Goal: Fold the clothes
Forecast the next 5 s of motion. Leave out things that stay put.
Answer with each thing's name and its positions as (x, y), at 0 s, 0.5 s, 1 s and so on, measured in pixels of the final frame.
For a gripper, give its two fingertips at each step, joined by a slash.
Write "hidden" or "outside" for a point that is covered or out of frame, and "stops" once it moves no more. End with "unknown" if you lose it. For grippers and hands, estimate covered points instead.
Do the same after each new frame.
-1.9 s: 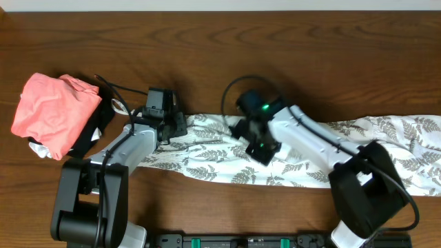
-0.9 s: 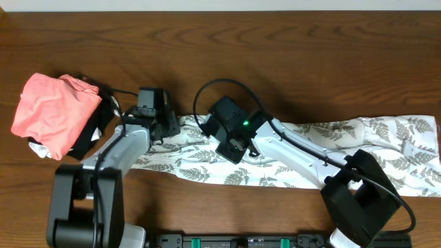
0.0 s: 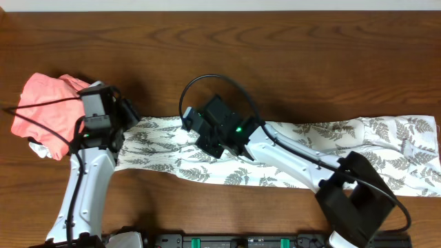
robot's left gripper: (108, 119)/(129, 107) (102, 123)/(122, 109) (102, 124)/(122, 109) (102, 124)/(122, 109) (102, 124)/(122, 109) (102, 124)/(122, 109) (107, 121)/(127, 108) (157, 133)/(175, 127) (170, 152)/(188, 147) (171, 152)/(189, 147) (175, 144)/(192, 138)
robot's right gripper: (199, 144)/(205, 132) (197, 143)/(197, 143) (193, 142)/(199, 131) (193, 138)/(196, 132) (194, 138)/(194, 138) (175, 170)/(176, 167) (188, 158)/(188, 158) (278, 121)/(280, 121) (326, 141)/(328, 141) (334, 153)/(340, 155) (345, 149)/(352, 153)

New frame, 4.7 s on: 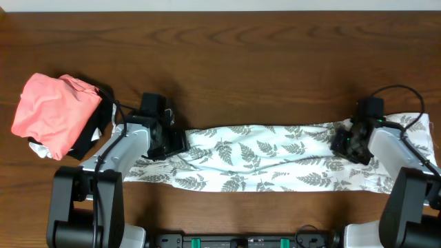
white fern-print dress: (280, 156) (283, 148) (286, 139) (287, 134) stops
robot's left gripper: (171, 152)/(189, 146) (175, 143)/(192, 138) (179, 131)/(195, 126) (179, 113)/(195, 108) (179, 111)/(195, 106) (178, 115)/(195, 110) (178, 116)/(194, 112) stops
robot's right gripper: (338, 151)/(345, 154) (345, 149)/(353, 153) (346, 140)/(355, 144) (342, 112)/(350, 115) (335, 115)/(345, 118) (384, 133)/(400, 145) (407, 137)/(417, 150) (400, 147)/(400, 147) (404, 157)/(405, 158) (414, 153)/(416, 156) (393, 157)/(396, 160)

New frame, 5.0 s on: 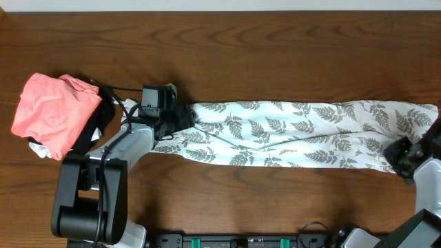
robot's right gripper: (390, 157)/(393, 161) (392, 147)/(395, 151) (394, 146)/(397, 149) (398, 145)/(401, 149) (404, 149)/(407, 153) (414, 153)/(417, 157) (420, 153)/(424, 158) (431, 157)/(436, 163) outside (431, 134)/outside (434, 143)/outside

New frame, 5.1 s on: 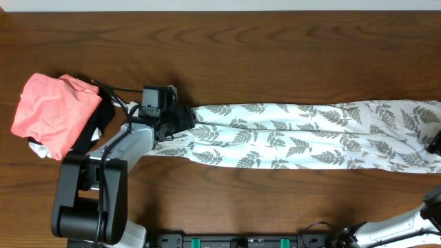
white fern-print dress: (292, 136) (292, 136) (292, 134) (292, 134) (291, 132) (284, 131) (267, 131) (256, 132) stops
robot's right gripper: (435, 145)/outside (432, 149)/outside (432, 145)/outside (440, 145)/outside (440, 144)/(440, 144) (428, 101)/(428, 101) (352, 93)/(352, 93) (303, 110)/(303, 110) (288, 133)/(288, 133) (284, 136)/(291, 132) (305, 123)/(309, 122)

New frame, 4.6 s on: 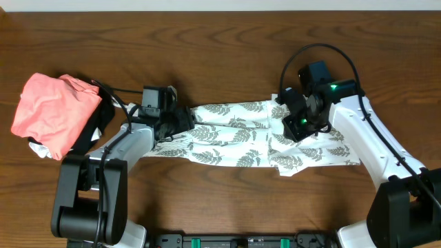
white fern-print dress: (253, 133) (253, 133) (253, 134) (260, 133) (266, 133) (270, 133) (270, 133) (265, 136) (244, 136) (243, 134) (252, 132)
robot's left gripper: (178, 122)/(194, 118) (178, 123)/(194, 118) (176, 125)/(196, 119) (163, 131)/(192, 123) (149, 130)/(178, 121) (140, 134)/(168, 124) (163, 129)/(164, 129) (150, 128)/(151, 128) (115, 125)/(116, 125) (159, 109)/(160, 109) (208, 107)/(209, 107)
robot's right gripper: (286, 135)/(291, 132) (310, 117)/(315, 116) (315, 129)/(319, 129) (320, 128)/(324, 128) (336, 129)/(338, 129) (336, 128)/(338, 129) (336, 129)/(339, 129) (333, 129)/(339, 131) (342, 109)/(350, 111) (342, 111)/(350, 113) (340, 113)/(348, 115)

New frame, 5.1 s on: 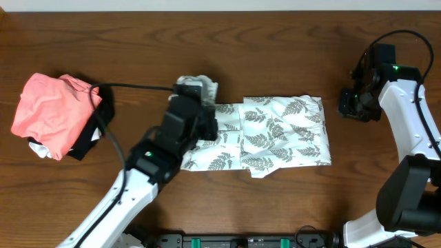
white fern-print dress: (254, 132) (260, 132) (260, 133) (260, 134) (260, 134) (260, 134) (260, 134) (256, 135) (241, 133) (215, 127) (188, 121)
robot's left gripper: (215, 108)/(215, 108) (245, 118)/(246, 118) (245, 118)/(252, 120) (245, 118)/(252, 119) (225, 125)/(234, 126) (190, 124)/(205, 122) (187, 129)/(204, 126) (199, 135)/(202, 134) (166, 126)/(167, 126) (144, 120)/(145, 120) (128, 102)/(129, 101)
robot's right gripper: (340, 113)/(347, 115) (339, 114)/(346, 116) (338, 114)/(346, 116) (338, 114)/(346, 116) (322, 112)/(330, 113) stops

